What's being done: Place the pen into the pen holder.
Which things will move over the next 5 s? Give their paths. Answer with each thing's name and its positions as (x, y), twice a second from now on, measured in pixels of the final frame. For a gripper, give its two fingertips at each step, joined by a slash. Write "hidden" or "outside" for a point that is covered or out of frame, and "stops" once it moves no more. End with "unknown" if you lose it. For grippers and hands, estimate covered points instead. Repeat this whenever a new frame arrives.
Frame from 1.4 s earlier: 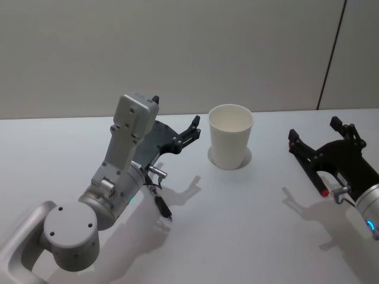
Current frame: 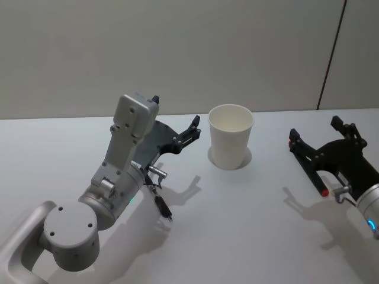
robot's right gripper: (292, 131)/(332, 118) (303, 131)/(344, 119) (317, 136)/(359, 125) (322, 139)/(364, 131) (319, 134)/(359, 131) (316, 130)/(357, 126) (306, 135)/(345, 130) (294, 143)/(331, 139) (295, 149)/(333, 145) (290, 156)/(327, 151) (286, 158)/(322, 153)

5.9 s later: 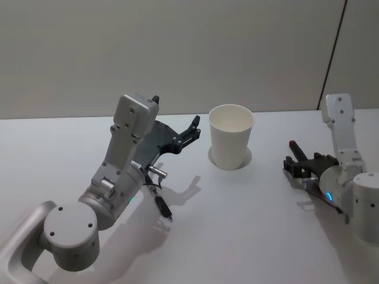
black marker with red ends: (309, 168) (308, 168) (307, 168) (303, 153) (299, 126) (282, 100) (262, 75) (242, 50) (234, 62) (225, 73) (220, 82)
robot's right gripper: (288, 158)/(314, 154) (297, 158)/(307, 156) (299, 158)/(306, 156) (295, 143)/(302, 142) (290, 114)/(298, 113) (284, 78)/(291, 76) (262, 45)/(270, 42) (234, 46)/(241, 42) (222, 59)/(229, 55) (215, 69)/(222, 64) (213, 74)/(220, 70)

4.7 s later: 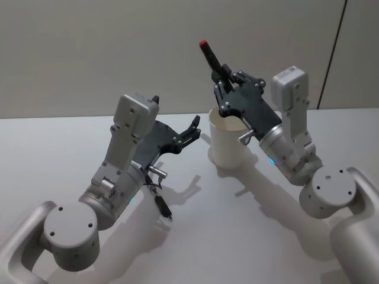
black marker with red ends: (222, 78) (220, 82) (220, 86) (222, 97) (224, 112) (226, 124) stops
robot's right gripper: (215, 72)/(221, 67) (211, 75)/(218, 71) (211, 77)/(218, 73) (208, 79)/(222, 71) (200, 84)/(230, 67) (199, 83)/(233, 63) (217, 72)/(254, 53) (232, 74)/(270, 57) (260, 95)/(299, 81) (282, 117)/(321, 104) (291, 131)/(332, 119)

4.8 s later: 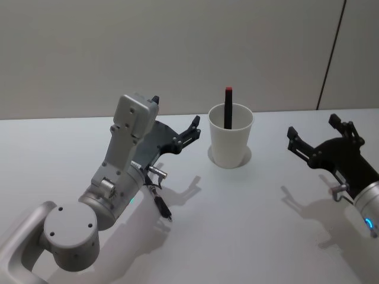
robot's left gripper: (157, 100)/(195, 119) (157, 100)/(195, 119) (156, 106)/(194, 124) (147, 119)/(186, 136) (143, 135)/(183, 150) (144, 153)/(184, 164) (143, 168)/(183, 175) (143, 177)/(183, 183) (144, 184)/(183, 189) (141, 189)/(179, 193) (137, 191)/(175, 193)

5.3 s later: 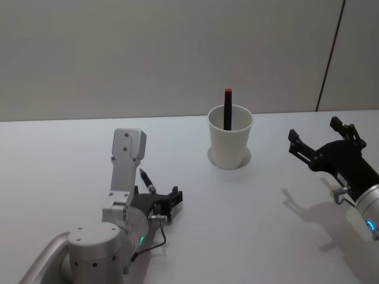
black and silver pen: (156, 195) (158, 195) (158, 195) (155, 194) (153, 193) (149, 193) (147, 192) (142, 186) (136, 173) (126, 148) (123, 121)
robot's left gripper: (137, 193)/(174, 194) (140, 194)/(170, 195) (144, 195)/(166, 196) (147, 196)/(164, 196) (145, 193)/(159, 194) (144, 192)/(154, 194) (142, 192)/(150, 193) (136, 186)/(142, 187) (134, 177)/(140, 177) (122, 149)/(128, 149) (117, 123)/(123, 123)

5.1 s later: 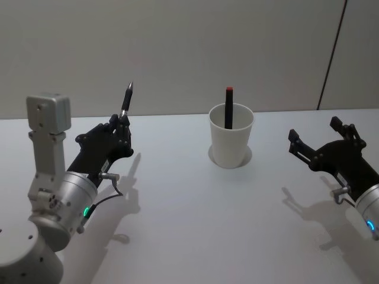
black and silver pen: (123, 115) (140, 114) (157, 113) (187, 131) (215, 148) (232, 155) (244, 158) (248, 159) stops
robot's left gripper: (118, 120)/(124, 121) (132, 112)/(138, 113) (150, 115)/(155, 118) (183, 133)/(187, 137) (210, 149)/(214, 153) (228, 155)/(232, 159) (239, 159)/(242, 164) (242, 160)/(246, 165) stops
robot's right gripper: (291, 131)/(332, 119) (291, 131)/(332, 119) (291, 131)/(332, 119) (291, 131)/(332, 119) (291, 131)/(332, 119) (291, 131)/(332, 119) (291, 131)/(332, 119) (288, 135)/(327, 121) (287, 151)/(323, 137) (288, 167)/(319, 152) (281, 167)/(305, 159)

